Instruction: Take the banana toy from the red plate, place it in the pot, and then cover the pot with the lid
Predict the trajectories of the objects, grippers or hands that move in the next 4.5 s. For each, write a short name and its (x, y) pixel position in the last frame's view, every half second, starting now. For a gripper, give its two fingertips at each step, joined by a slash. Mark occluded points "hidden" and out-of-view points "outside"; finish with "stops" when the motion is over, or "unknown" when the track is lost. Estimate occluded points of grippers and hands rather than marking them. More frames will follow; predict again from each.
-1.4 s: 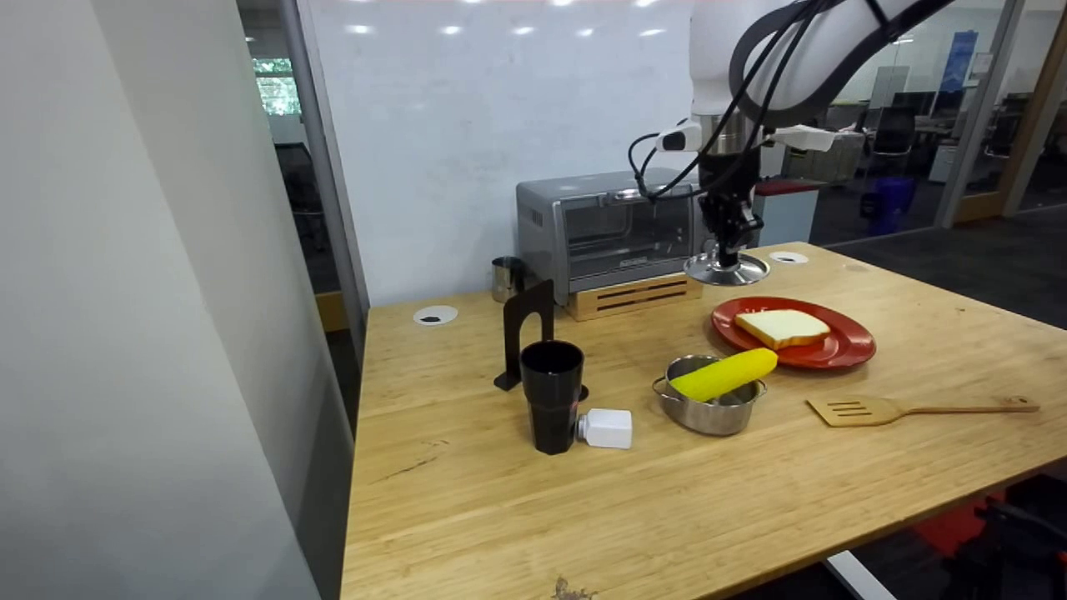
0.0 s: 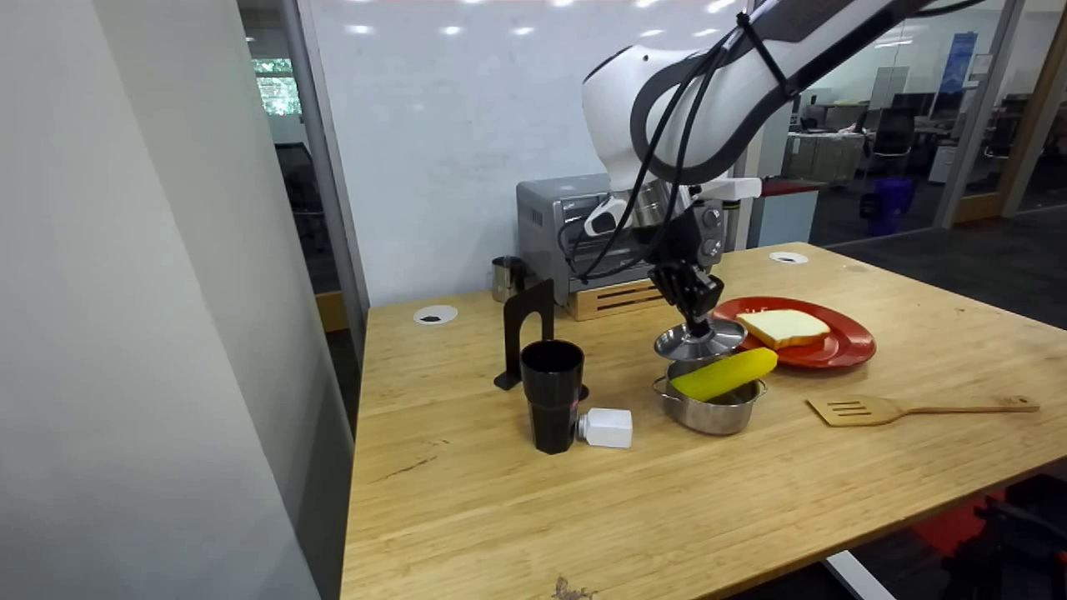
silver pot lid: (700, 340) (709, 347) (718, 354) (719, 358) (713, 361) stops
gripper: (700, 332)/(701, 332) (710, 343)/(712, 343) (718, 354)/(720, 354) (719, 348)/(721, 349) (712, 351)/(714, 352) (706, 354)/(709, 355) (686, 349)/(716, 361) (677, 310)/(721, 332) (697, 217)/(729, 244) (735, 196)/(745, 220)

